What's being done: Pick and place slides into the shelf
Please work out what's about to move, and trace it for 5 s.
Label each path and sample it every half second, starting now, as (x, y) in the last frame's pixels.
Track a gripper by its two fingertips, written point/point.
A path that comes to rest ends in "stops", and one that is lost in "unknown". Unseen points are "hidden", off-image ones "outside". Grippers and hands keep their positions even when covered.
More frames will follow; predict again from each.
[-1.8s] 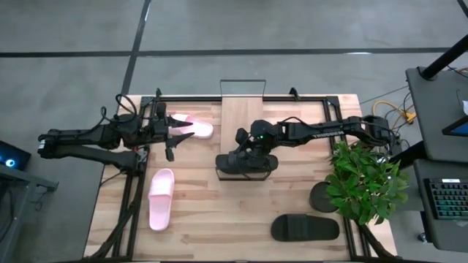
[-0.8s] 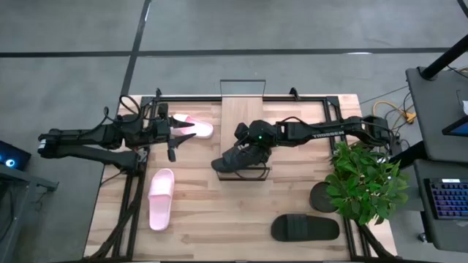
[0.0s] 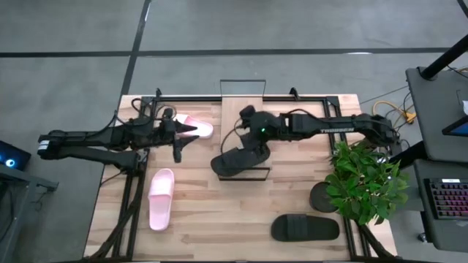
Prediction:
robot's left gripper: (197, 128)/(199, 134) (202, 140)/(203, 145) (199, 132)/(200, 138) (194, 131)/(196, 137) stops
robot's right gripper: (240, 135)/(237, 127) (250, 130)/(250, 122) (257, 129)/(259, 124) (268, 136)/(272, 131) (267, 144)/(272, 141) (266, 147)/(270, 144) (266, 148)/(270, 145) (265, 150)/(269, 147) (265, 150)/(268, 148) (265, 151)/(267, 150) (266, 154)/(267, 153)

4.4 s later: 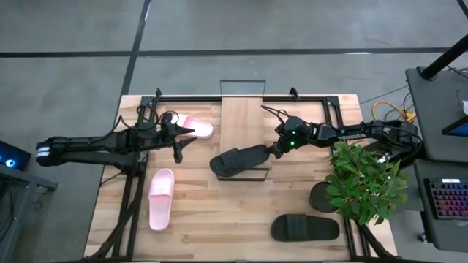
black slide sandal: (238, 161) (238, 163) (238, 165) (238, 168) (238, 171) stops
robot's left gripper: (194, 130)/(196, 136) (194, 129)/(196, 135) (194, 128)/(196, 135) (194, 128)/(196, 135) (194, 128)/(196, 135) (194, 127)/(196, 134) (194, 127)/(196, 133) (195, 126)/(198, 132) (197, 126)/(199, 132) (198, 128)/(200, 134) (203, 141)/(202, 149)
robot's right gripper: (265, 151)/(267, 149) (266, 152)/(267, 152) (265, 155)/(266, 155) (266, 163)/(267, 163) (267, 168)/(268, 168) (269, 176)/(270, 175) (267, 173)/(268, 172) (268, 147)/(268, 145) (285, 124)/(285, 122) (288, 110)/(288, 108) (295, 96)/(296, 94)

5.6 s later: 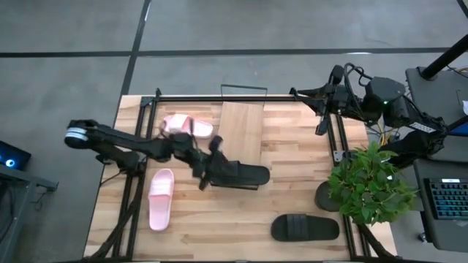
robot's left gripper: (236, 171)/(233, 178) (258, 186)/(253, 197) (274, 196)/(266, 205) (284, 217)/(276, 224) (288, 219)/(279, 224) (295, 220)/(286, 224) (298, 220)/(289, 225) (296, 221)/(287, 226) (297, 222)/(289, 227) (298, 224)/(294, 226) (295, 225)/(295, 225)

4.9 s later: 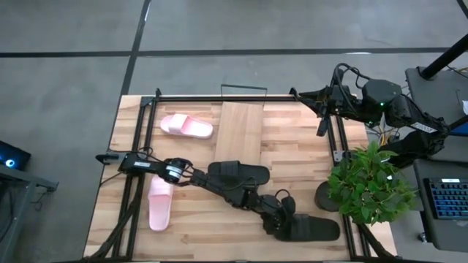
black slide sandal: (306, 229) (290, 232) (282, 242) (279, 233) (270, 211) (256, 178) (243, 139) (238, 119) (238, 123) (235, 137) (234, 144)
robot's left gripper: (296, 225)/(296, 225) (285, 227)/(285, 227) (279, 235)/(279, 235) (274, 223)/(274, 223) (257, 192)/(257, 192) (242, 174)/(242, 174) (227, 123)/(227, 123) (224, 112)/(224, 112) (229, 113)/(229, 113) (228, 127)/(228, 127) (228, 133)/(228, 133)
robot's right gripper: (297, 98)/(298, 95) (298, 98)/(299, 95) (303, 96)/(304, 93) (304, 96)/(305, 93) (304, 96)/(305, 93) (304, 96)/(305, 94) (304, 96)/(305, 94) (294, 100)/(295, 98) (286, 99)/(287, 97) (287, 98)/(288, 95) (287, 95)/(288, 93)

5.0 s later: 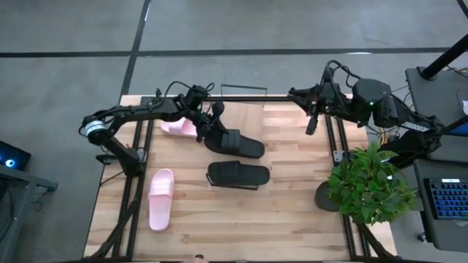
robot's left gripper: (228, 133)/(228, 133) (230, 136)/(230, 136) (231, 135)/(228, 138) (232, 131)/(227, 140) (229, 125)/(223, 138) (224, 120)/(219, 133) (212, 108)/(210, 124) (202, 110)/(201, 127) stops
robot's right gripper: (287, 95)/(288, 93) (288, 94)/(288, 92) (287, 93)/(288, 91) (286, 94)/(287, 91) (286, 94)/(287, 91) (281, 98)/(281, 96) (263, 109)/(263, 105) (251, 129)/(248, 120) (244, 140)/(241, 136) (242, 146)/(237, 141) (239, 145)/(233, 139)

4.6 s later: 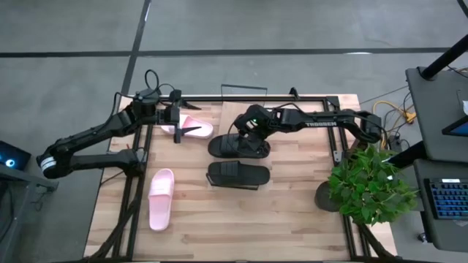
robot's left gripper: (201, 109)/(201, 126) (201, 110)/(201, 126) (202, 110)/(202, 126) (202, 110)/(202, 126) (202, 110)/(202, 126) (202, 110)/(202, 126) (202, 110)/(202, 126) (202, 110)/(202, 126) (202, 110)/(202, 126) (191, 100)/(197, 112) (181, 111)/(190, 119)
robot's right gripper: (241, 146)/(236, 141) (238, 146)/(233, 139) (235, 144)/(232, 140) (234, 144)/(233, 144) (234, 147)/(234, 146) (234, 149)/(234, 149) (235, 152)/(235, 151) (238, 155)/(233, 148) (243, 152)/(237, 144) (245, 132)/(242, 122) (247, 128)/(245, 118)

